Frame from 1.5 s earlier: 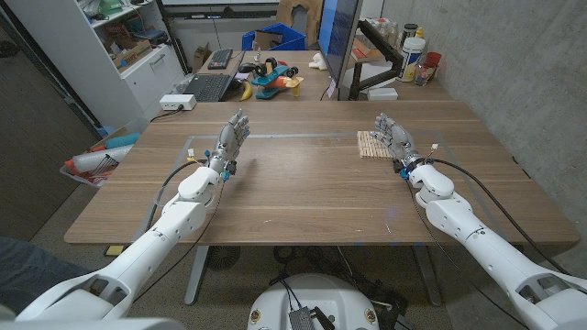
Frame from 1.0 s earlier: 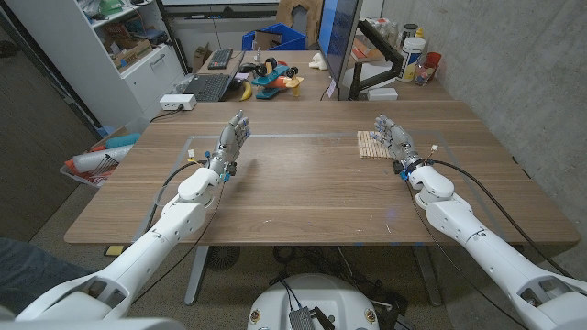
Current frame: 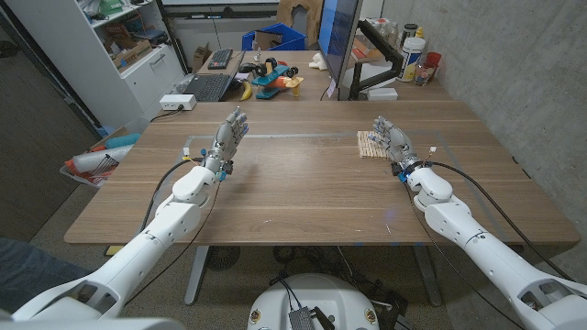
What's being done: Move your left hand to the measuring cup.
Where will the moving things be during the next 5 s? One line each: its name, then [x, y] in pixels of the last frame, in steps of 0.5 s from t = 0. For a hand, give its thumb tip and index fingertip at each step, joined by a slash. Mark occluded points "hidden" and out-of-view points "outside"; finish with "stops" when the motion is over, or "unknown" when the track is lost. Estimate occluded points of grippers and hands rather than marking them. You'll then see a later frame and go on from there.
left robot hand: [243, 115]/[238, 107] [240, 112]/[236, 106] [237, 110]/[233, 104] [234, 109]/[230, 104] [231, 109]/[226, 105] [228, 110]/[225, 105] [227, 111]/[225, 107] [224, 114]/[224, 111] [221, 115]/[222, 113] [218, 117]/[217, 113] [216, 120]/[214, 115]

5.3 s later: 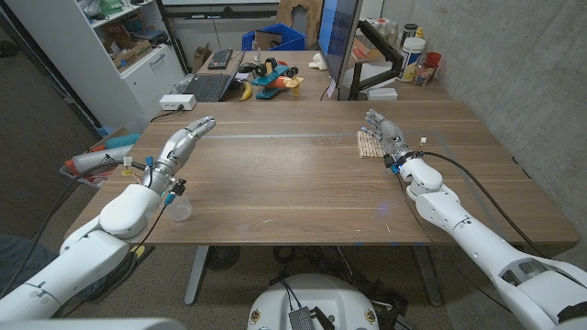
left robot hand: [216, 123]/[213, 117] [213, 126]/[210, 120] [211, 131]/[206, 123] [204, 135]/[197, 126] [198, 139]/[188, 129] [192, 142]/[181, 132] [192, 147]/[179, 135] [192, 152]/[177, 138] [191, 157]/[175, 141] [192, 161]/[174, 143] [193, 166]/[176, 148]

